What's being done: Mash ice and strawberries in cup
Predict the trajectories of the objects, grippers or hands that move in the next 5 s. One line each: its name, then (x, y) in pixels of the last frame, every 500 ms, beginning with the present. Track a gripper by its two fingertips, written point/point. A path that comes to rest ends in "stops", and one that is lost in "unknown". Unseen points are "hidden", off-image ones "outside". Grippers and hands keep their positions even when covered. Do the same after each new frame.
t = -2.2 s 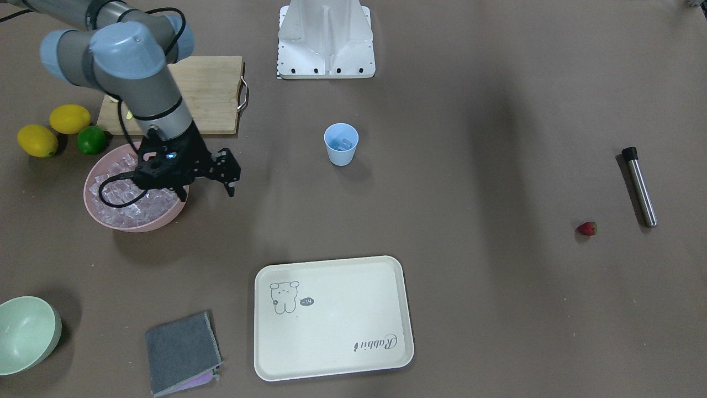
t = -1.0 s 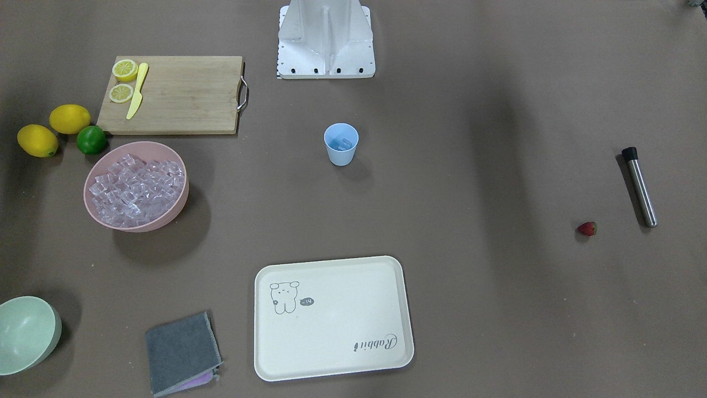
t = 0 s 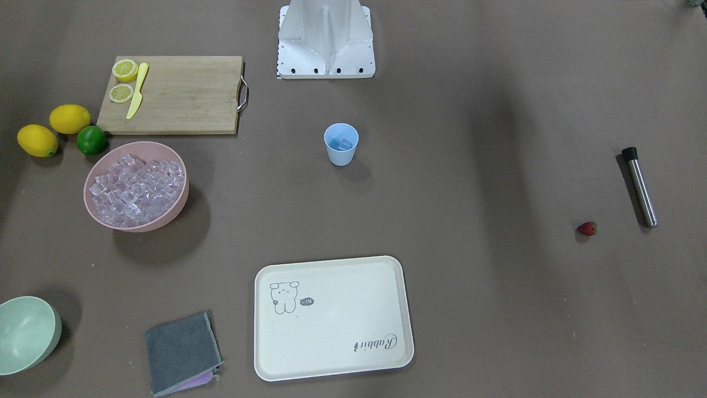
robot's left gripper: outside outside outside outside outside outside outside outside outside outside outside/(687, 162)

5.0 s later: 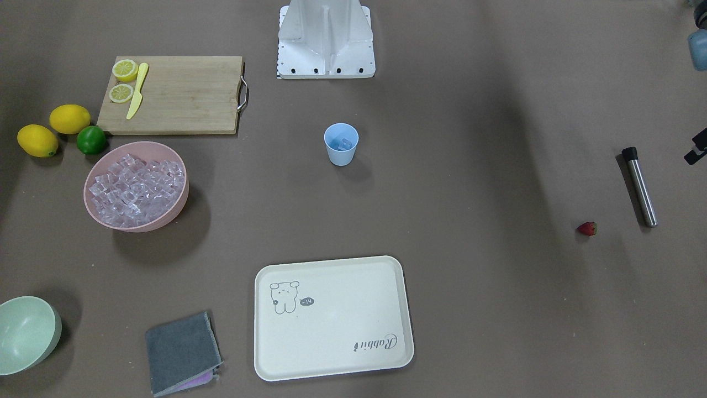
robot's left gripper: outside/(689, 162) (705, 165)/(672, 164) (668, 188)/(636, 187) (613, 212)/(580, 211) (596, 229)/(563, 228) (599, 234)/(566, 231) (606, 234)/(574, 230) (597, 234)/(583, 232) (593, 229)/(581, 227) (557, 209)/(542, 208) (445, 184)/(431, 185)

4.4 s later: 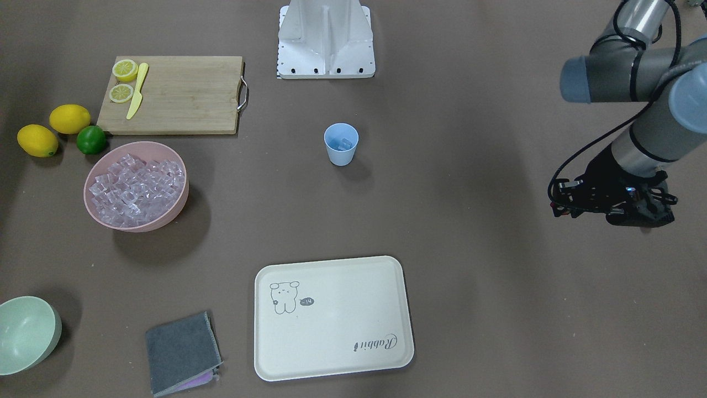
red strawberry: hidden hidden (367, 152) (344, 132) (341, 140) stops
robot's left gripper: (568, 214)/(554, 213) (465, 189)/(451, 190) (373, 156)/(360, 157) (350, 136)/(337, 137) (353, 132)/(331, 133) (385, 139)/(347, 140) (454, 167)/(414, 168) (541, 191)/(499, 189) (633, 219)/(590, 215) (700, 240)/(656, 235) (702, 229)/(661, 225)

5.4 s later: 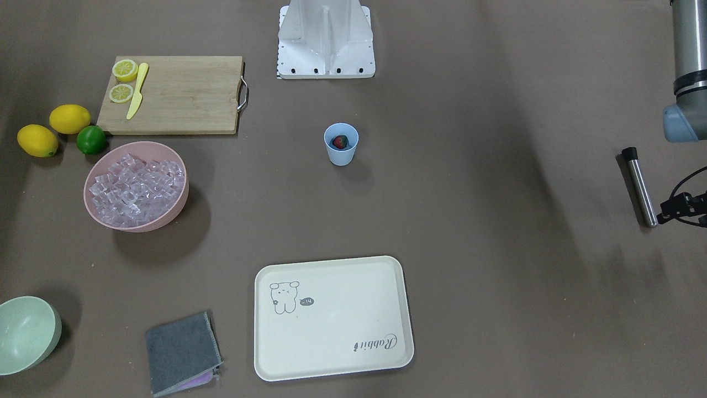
steel muddler with black tip: (640, 187) (640, 187) (640, 187) (640, 187) (640, 187) (636, 191) (619, 195) (562, 185) (506, 176) (450, 167) (402, 164)
robot's left gripper: (699, 224)/(660, 221) (678, 226)/(642, 223) (667, 224)/(635, 221) (659, 223)/(638, 222) (654, 223)/(642, 222) (652, 226)/(641, 225) (652, 236)/(639, 237) (637, 227)/(623, 232) (562, 214)/(550, 222) (493, 196)/(480, 203) (438, 193)/(424, 195)

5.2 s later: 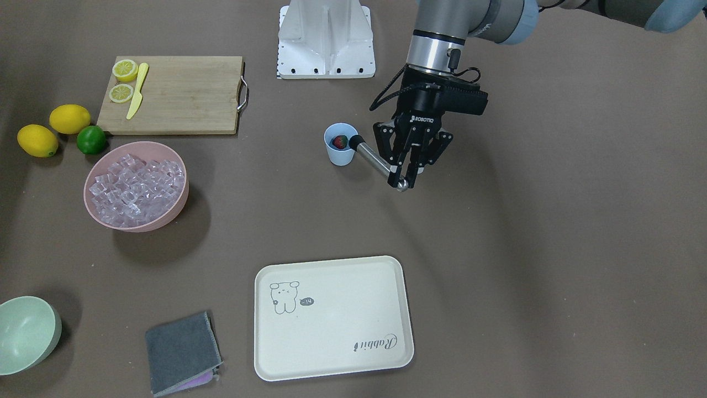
steel muddler with black tip: (378, 163) (375, 152) (372, 142) (369, 132) (362, 128) (356, 125) (353, 126) (350, 128) (352, 131) (355, 134) (363, 139)
robot's left gripper: (409, 188)/(395, 188) (397, 179)/(383, 176) (393, 154)/(379, 151) (397, 132)/(382, 128) (389, 123)/(374, 120) (378, 118)/(363, 116) (374, 125)/(360, 123) (369, 126)/(355, 124) (370, 116)/(355, 113) (373, 127)/(359, 125) (376, 133)/(362, 131)

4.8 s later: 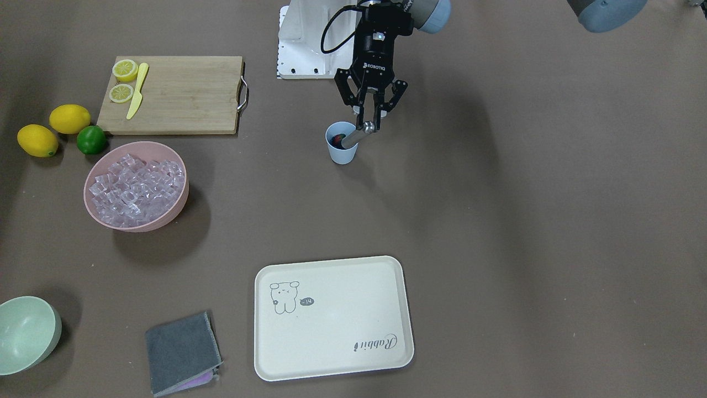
steel muddler with black tip: (357, 136) (374, 144) (390, 151) (422, 161) (499, 179) (577, 197) (623, 200) (636, 187) (648, 174) (642, 177) (636, 181)
robot's left gripper: (375, 132)/(361, 130) (374, 126)/(360, 123) (381, 136)/(367, 132) (453, 188)/(440, 187) (546, 227)/(534, 227) (618, 247)/(607, 249) (654, 241)/(643, 242) (664, 221)/(653, 221) (666, 211)/(655, 211) (664, 214)/(652, 214) (656, 216)/(644, 217)

